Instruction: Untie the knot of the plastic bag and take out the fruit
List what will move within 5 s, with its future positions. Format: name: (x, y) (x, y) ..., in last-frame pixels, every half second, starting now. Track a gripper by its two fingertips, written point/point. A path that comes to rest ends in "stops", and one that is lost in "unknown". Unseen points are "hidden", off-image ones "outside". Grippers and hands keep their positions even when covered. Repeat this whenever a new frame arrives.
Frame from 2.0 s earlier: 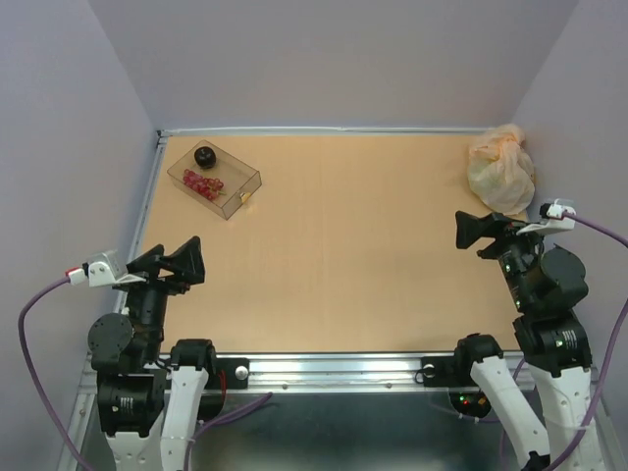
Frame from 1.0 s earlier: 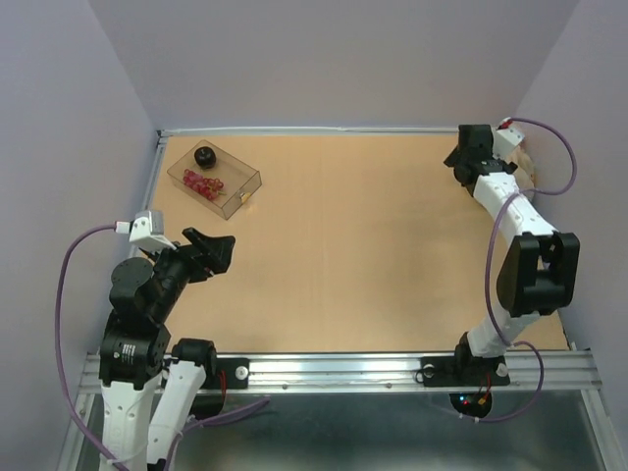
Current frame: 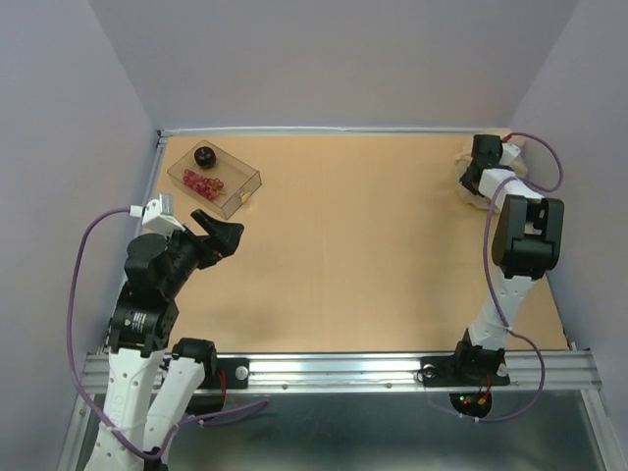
translucent orange plastic bag: (492, 170) (400, 211) (354, 238) (347, 247) (346, 249) (334, 246) (326, 228) (327, 241) (327, 239) (321, 213) (329, 220)
green apple: hidden hidden hidden hidden hidden hidden (313, 242) hidden (313, 257) (310, 233) (311, 233)
robot's left gripper: (217, 235)/(243, 224) (234, 231)/(260, 222) (272, 231)/(299, 227) (317, 206)/(346, 203) (335, 221)/(335, 221) (316, 220)/(316, 220) (282, 172)/(282, 172) (301, 194)/(301, 194) (296, 188)/(296, 188) (287, 157)/(287, 157) (291, 159)/(303, 152)
robot's right gripper: (472, 187)/(472, 187) (357, 239)/(357, 239) (351, 274)/(376, 268) (362, 249)/(392, 245) (345, 250)/(373, 243) (345, 243)/(345, 243) (381, 243)/(381, 243) (334, 215)/(360, 204) (322, 232)/(330, 227) (372, 240)/(372, 240) (369, 257)/(381, 253)

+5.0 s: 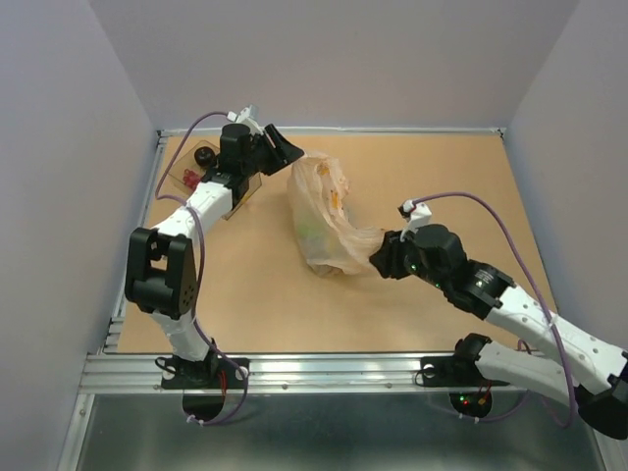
robot's left gripper: (290, 159)/(303, 152) (292, 186)/(317, 181) (298, 212)/(320, 206) (305, 221)/(305, 221) (302, 219)/(302, 219) (301, 217)/(301, 217) (301, 223)/(301, 223) (301, 223)/(301, 223) (295, 230)/(295, 230) (272, 242)/(272, 242) (276, 227)/(276, 227)
robot's right gripper: (369, 257)/(381, 253) (352, 202)/(383, 192) (356, 199)/(390, 191) (353, 185)/(385, 181) (338, 178)/(349, 176) (340, 296)/(344, 294) (321, 226)/(348, 217) (311, 220)/(339, 211) (318, 211)/(336, 206) (380, 184)/(400, 187) (317, 189)/(339, 182)

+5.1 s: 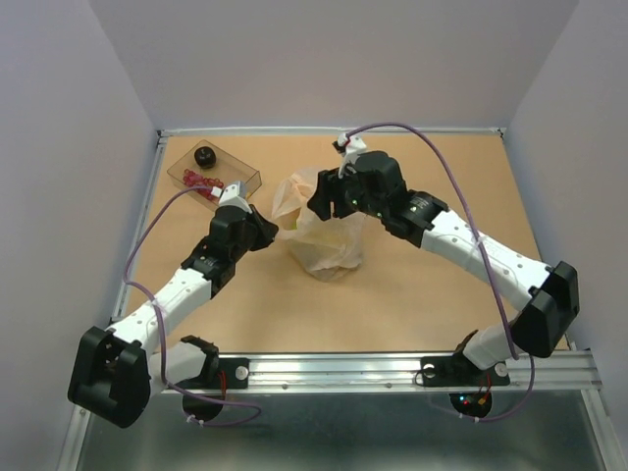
translucent orange plastic bag: (320, 225) (319, 223) (320, 221) (320, 222) (320, 224) (321, 234) (322, 240) (324, 235) stops
robot's left gripper: (276, 227)/(276, 227) (278, 229)/(278, 229) (280, 224)/(280, 224) (279, 222)/(279, 222) (283, 226)/(283, 226) (273, 223)/(289, 216) (297, 237)/(309, 235) (303, 185)/(314, 180) (298, 180)/(318, 171) (275, 184)/(300, 180) (288, 224)/(311, 219)
robot's right gripper: (309, 203)/(326, 196) (342, 298)/(343, 298) (336, 269)/(355, 262) (295, 206)/(322, 197) (337, 277)/(337, 277) (338, 290)/(338, 290) (337, 291)/(337, 291) (338, 296)/(338, 296) (331, 294)/(345, 290) (319, 248)/(345, 239) (338, 226)/(363, 222)

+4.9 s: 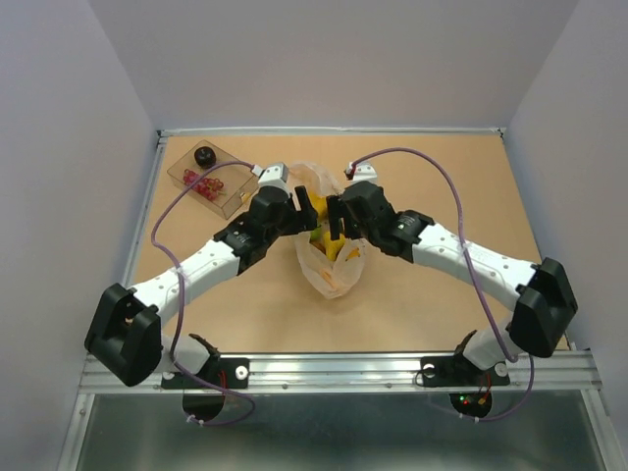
green apple: (312, 233) (305, 231) (305, 233) (306, 235) (311, 235) (312, 237) (313, 240) (314, 233) (313, 216) (260, 163) (228, 166)
robot's left gripper: (289, 216)/(315, 213) (281, 252)/(281, 252) (281, 225)/(303, 221) (295, 229)/(317, 231) (296, 218)/(323, 221) (298, 225)/(325, 226) (296, 231)/(326, 233) (297, 230)/(324, 238) (299, 217)/(326, 226) (254, 173)/(283, 173) (208, 170)/(230, 156)
robot's right gripper: (332, 223)/(361, 217) (368, 218)/(371, 218) (348, 223)/(372, 220) (347, 242)/(373, 239) (352, 265)/(380, 262) (352, 268)/(380, 266) (351, 268)/(379, 265) (350, 267)/(378, 264) (351, 265)/(379, 262) (351, 264)/(379, 262) (346, 264)/(374, 260)

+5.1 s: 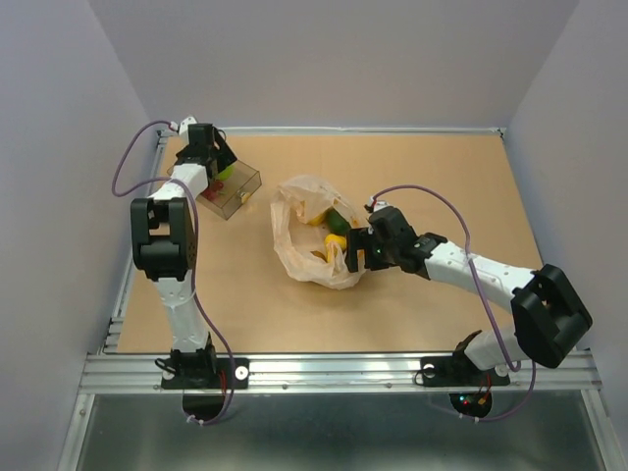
translucent orange plastic bag: (317, 233) (317, 233) (318, 235) (320, 240) (320, 241) (325, 245) (326, 249) (319, 251) stops
yellow pear: (336, 244) (336, 244) (336, 245) (336, 245) (335, 250) (336, 253) (332, 250) (289, 224) (222, 183) (212, 184) (233, 192)
dark green avocado: (337, 222) (337, 222) hidden hidden hidden hidden hidden (331, 234) stops
robot's left gripper: (208, 172)/(229, 158) (207, 168)/(232, 153) (276, 200)/(307, 200) (310, 246)/(339, 254) (316, 245)/(345, 245) (319, 244)/(345, 239) (323, 243)/(343, 240) (287, 206)/(308, 203) (206, 172)/(222, 159) (188, 178)/(206, 157) (207, 182)/(230, 164)
robot's right gripper: (345, 264)/(373, 259) (345, 261)/(373, 257) (348, 260)/(375, 257) (353, 280)/(380, 281) (354, 280)/(381, 281) (358, 284)/(385, 285) (358, 284)/(385, 284) (358, 282)/(385, 282) (357, 281)/(384, 281) (355, 279)/(383, 278) (353, 266)/(380, 264)

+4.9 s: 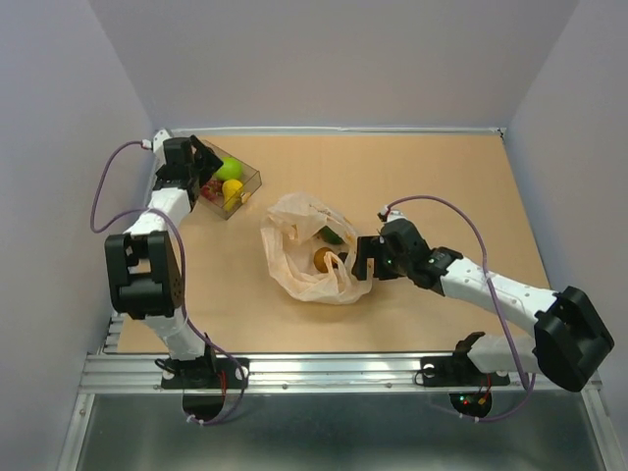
brown kiwi: (324, 259) (324, 259) (326, 260) hidden hidden hidden hidden hidden (201, 165) hidden (203, 166)
robot's left gripper: (196, 181)/(217, 161) (263, 211)/(290, 207) (294, 249)/(321, 249) (310, 257)/(336, 258) (312, 255)/(338, 254) (315, 258)/(334, 258) (304, 223)/(324, 225) (225, 172)/(244, 164) (186, 166)/(208, 151) (198, 188)/(222, 172) (283, 225)/(311, 223)
robot's right gripper: (353, 270)/(380, 267) (336, 238)/(359, 233) (344, 284)/(347, 284) (350, 294)/(350, 294) (347, 291)/(347, 291) (348, 291)/(348, 291) (351, 284)/(351, 284) (351, 284)/(351, 284) (351, 285)/(351, 285) (350, 285)/(350, 285) (345, 282)/(362, 280)

